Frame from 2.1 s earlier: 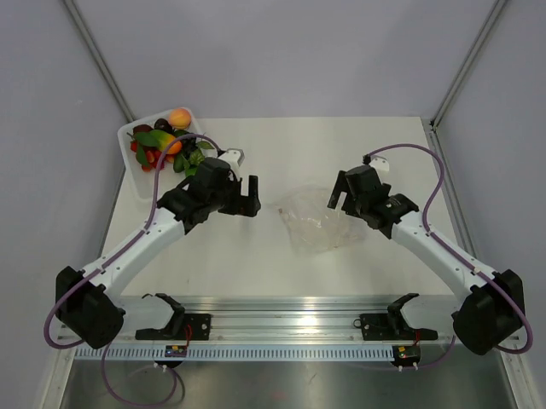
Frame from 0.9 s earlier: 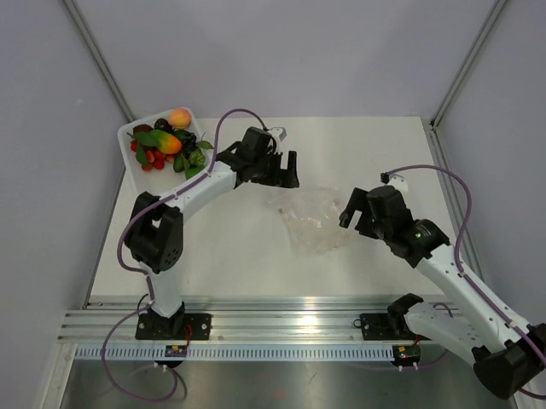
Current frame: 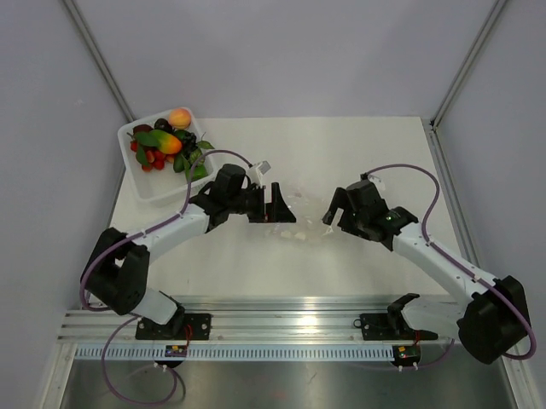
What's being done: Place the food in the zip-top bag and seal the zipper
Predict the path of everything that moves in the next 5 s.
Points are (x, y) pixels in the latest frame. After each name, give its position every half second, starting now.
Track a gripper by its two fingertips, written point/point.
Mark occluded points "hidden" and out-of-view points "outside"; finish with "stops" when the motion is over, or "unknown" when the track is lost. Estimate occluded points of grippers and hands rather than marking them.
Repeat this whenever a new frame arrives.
robot's left gripper: (278, 220)/(296, 219) (246, 215)/(270, 215) (184, 217)/(209, 203) (170, 227)/(195, 209) (172, 231)/(196, 213) (174, 231)/(198, 214) (176, 231)/(200, 214) (213, 224)/(235, 214) (242, 221)/(262, 212) (260, 217)/(260, 217) (261, 213)/(261, 213)
robot's right gripper: (325, 218)/(351, 228) (328, 197)/(358, 201) (260, 205)/(289, 195) (267, 221)/(288, 204) (272, 222)/(288, 204) (275, 218)/(288, 202) (283, 210)/(283, 210) (281, 198)/(281, 198) (276, 206)/(276, 206) (275, 207)/(283, 204) (275, 199)/(291, 193)

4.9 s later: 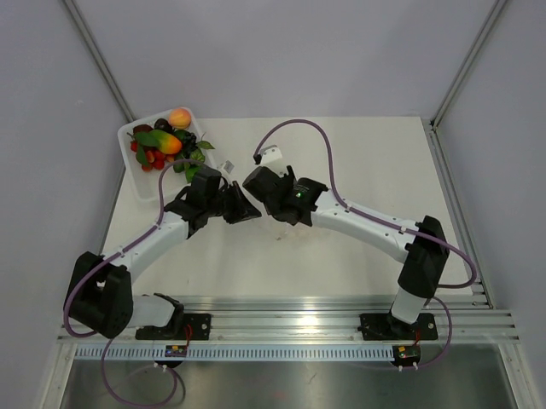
clear zip-top bag: (297, 211) (297, 215) (297, 215) (295, 217) (299, 207) (302, 192) (298, 187) (293, 187) stops
robot's left gripper: (261, 213)/(261, 213) (260, 213)/(260, 213) (260, 213)/(260, 213) (259, 208)/(260, 208) (266, 192)/(266, 192) (273, 175)/(276, 174) (254, 179)/(271, 176) (223, 161)/(237, 155) (164, 163)/(178, 151) (181, 175)/(191, 167) (186, 197)/(197, 189)
robot's right gripper: (275, 199)/(290, 193) (269, 199)/(287, 190) (280, 198)/(287, 194) (291, 201)/(291, 201) (309, 182)/(309, 182) (301, 166)/(301, 166) (293, 165)/(293, 165) (284, 168)/(284, 168) (280, 170)/(280, 170) (279, 171)/(279, 171) (282, 176)/(282, 176)

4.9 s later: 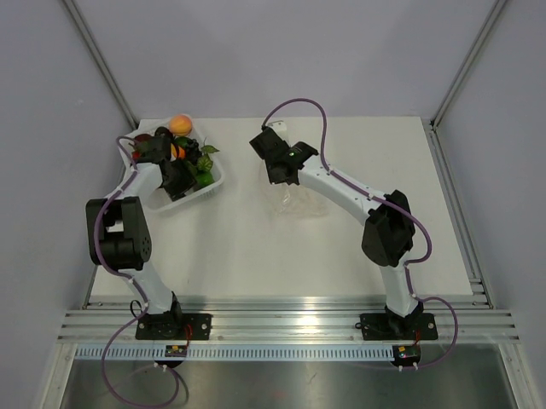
clear zip-top bag: (293, 188) (293, 188) (293, 188) (293, 189) (292, 189) (279, 186) (260, 185) (257, 186) (255, 190) stops
dark grape bunch with green leaves: (199, 153) (199, 153) (199, 155) (195, 154) (191, 156) (218, 158) (231, 161) (234, 153) (241, 159) (247, 176) (245, 186)
green and orange mango: (170, 149) hidden hidden hidden (186, 168) (183, 171) (183, 171) (183, 171) (183, 171) hidden hidden
dark green avocado: hidden (184, 171) (184, 172) (180, 176) (172, 186) (165, 196) (165, 196) (166, 195) (166, 195) (166, 195) hidden
robot's left gripper: (187, 197)/(198, 189) (180, 168)/(193, 160) (192, 170)/(196, 167) (188, 158)/(190, 156) (180, 151)/(182, 150) (204, 147)/(206, 145) (221, 147)/(223, 146) (224, 138)/(225, 136) (231, 143)/(232, 141) (240, 166)/(241, 164) (237, 175)/(238, 174)
robot's right gripper: (282, 176)/(282, 176) (282, 176)/(282, 176) (282, 176)/(282, 176) (282, 176)/(282, 176) (282, 176)/(282, 176) (269, 173)/(269, 173) (259, 167)/(259, 167) (255, 172)/(255, 172) (255, 178)/(255, 178) stops

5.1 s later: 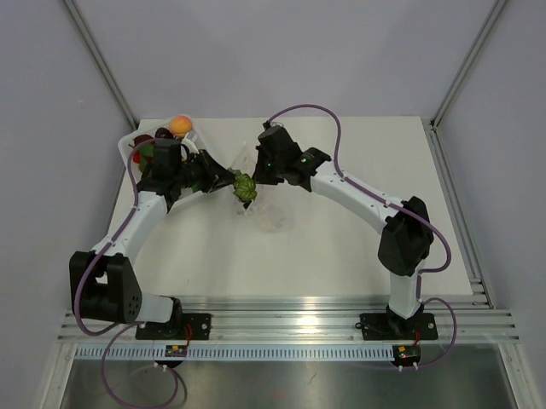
clear zip-top bag: (258, 193) (264, 193) (272, 194) (276, 194) (277, 194) (279, 187) (282, 183) (282, 195) (277, 189) (272, 188) (272, 189)
dark grape bunch with green leaves: (244, 188) (253, 199) (266, 205) (272, 205) (275, 204) (279, 197) (284, 193) (283, 204) (280, 200) stops
robot's left gripper: (237, 179)/(238, 177) (237, 187)/(256, 176) (234, 177)/(241, 176) (237, 202)/(249, 197) (250, 193)/(250, 193) (250, 188)/(250, 188) (262, 158)/(262, 158) (263, 186)/(263, 186) (229, 180)/(248, 177) (190, 154)/(209, 147) (148, 153)/(166, 142)
robot's right gripper: (254, 179)/(254, 179) (257, 177)/(257, 177) (271, 177)/(271, 177) (274, 179)/(274, 179) (282, 182)/(301, 181) (299, 180)/(299, 180) (309, 155)/(309, 155) (303, 184)/(303, 184) (280, 172)/(280, 172) (273, 174)/(273, 174) (268, 173)/(268, 173)

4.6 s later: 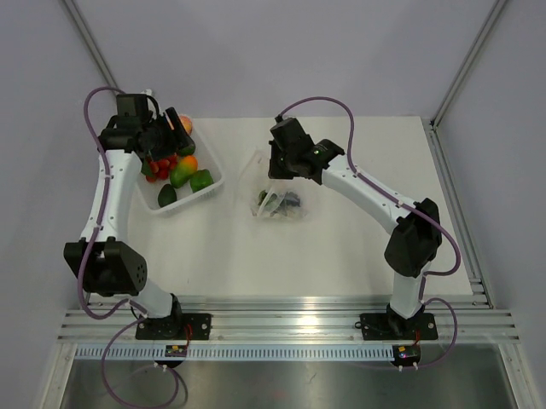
clear zip-top bag: (272, 188) (272, 189) (271, 190) (271, 190) (271, 190) (271, 190) (271, 190) (271, 190) (269, 193) (265, 196) (258, 199)
dark grape bunch with green leaves: (279, 201) (279, 201) (279, 202) (279, 202) (279, 202) (279, 202) (279, 202) (279, 202) (277, 203) (273, 206) (265, 210)
red lychee bunch with leaves: (154, 162) (154, 162) (154, 162) (154, 162) (154, 162) (154, 163) (151, 158) (162, 156) (198, 164) (226, 172) (229, 178)
dark purple plum: hidden hidden (164, 136) (164, 136) (164, 136) (164, 136) hidden hidden (148, 157) hidden hidden
dark red apple: hidden hidden (144, 143) (144, 143) (144, 143) (144, 143) (149, 157) (154, 168) stops
robot's left gripper: (175, 152)/(194, 143) (139, 156)/(154, 143) (129, 158)/(137, 148) (126, 151)/(134, 140) (131, 149)/(136, 140) (134, 153)/(137, 149) (130, 145)/(130, 145) (132, 143)/(132, 143) (192, 138)/(193, 138) (214, 149)/(215, 148) (218, 152)/(218, 152)
robot's right gripper: (271, 174)/(271, 174) (268, 173)/(268, 173) (266, 175)/(266, 175) (267, 177)/(267, 177) (268, 178)/(268, 178) (268, 178)/(268, 178) (268, 179)/(268, 179) (268, 180)/(268, 180) (263, 178)/(263, 178) (258, 181)/(258, 181) (254, 179)/(254, 179)

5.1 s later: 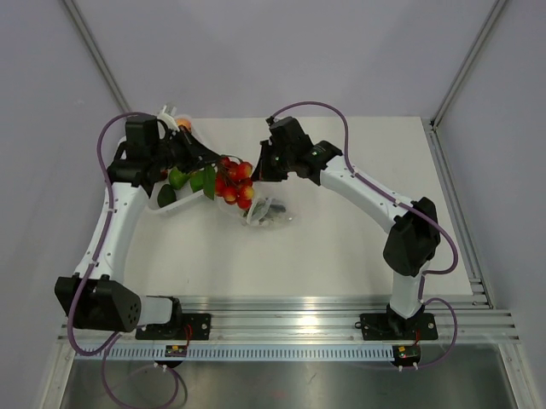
clear zip-top bag: (258, 199) (258, 200) (258, 202) (258, 203) (264, 207) stops
dark grape bunch with green leaves: (265, 210) (267, 211) (272, 212) (273, 212) (280, 222) (279, 224) (280, 225) (283, 224) stops
red lychee bunch with leaves: (230, 181) (236, 192) (244, 201) (254, 203) (258, 208) (256, 209) (256, 210) (258, 211) (260, 212) stops
robot's left gripper: (219, 157)/(220, 157) (230, 167)/(230, 166) (241, 175)/(242, 174) (252, 177)/(254, 176) (236, 185)/(248, 185) (216, 207)/(236, 205) (211, 203)/(219, 201) (207, 213)/(215, 209) (217, 207)/(222, 204) (220, 212)/(226, 208) (225, 210)/(225, 210)

